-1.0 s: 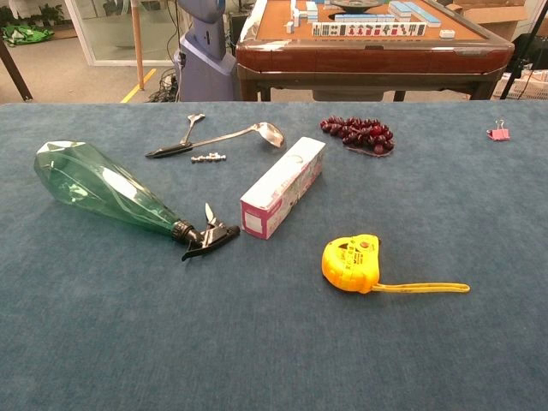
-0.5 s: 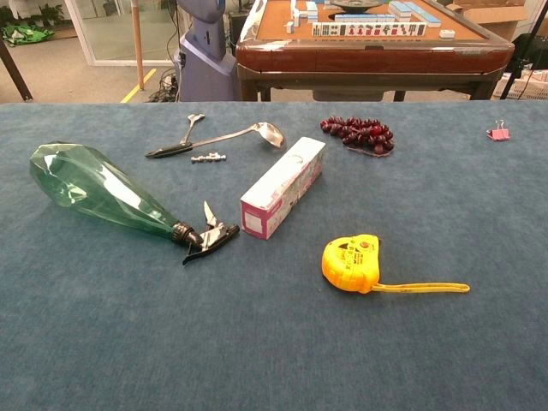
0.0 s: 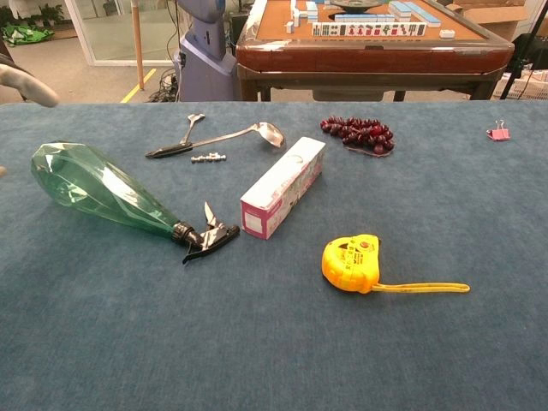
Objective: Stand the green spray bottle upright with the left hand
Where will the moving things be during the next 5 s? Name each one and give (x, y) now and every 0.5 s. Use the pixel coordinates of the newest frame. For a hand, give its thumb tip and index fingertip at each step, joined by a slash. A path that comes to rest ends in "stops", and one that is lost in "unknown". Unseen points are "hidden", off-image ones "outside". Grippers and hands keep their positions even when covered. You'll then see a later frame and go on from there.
green spray bottle: (120, 195) (120, 195) (119, 194) (115, 191) (115, 189) (116, 185) (125, 171) (125, 144) (129, 115) (134, 120) (127, 129)
left robot hand: (3, 171)/(56, 102) (111, 203)/(173, 149) (134, 219)/(192, 184) (136, 218)/(182, 196) (123, 222)/(174, 197) (123, 219)/(169, 194) (133, 198)/(168, 167) (131, 150)/(150, 112) (123, 90)/(124, 46) (124, 94)/(119, 50) (112, 112)/(105, 63)

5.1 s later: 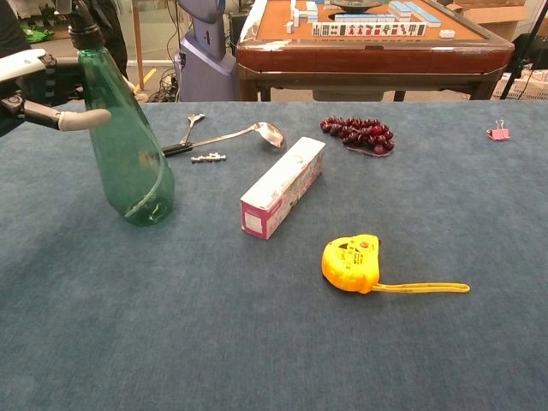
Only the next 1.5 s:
left robot hand: (109, 116)/(102, 65) (80, 125)/(89, 64) (55, 127)/(80, 69) outside

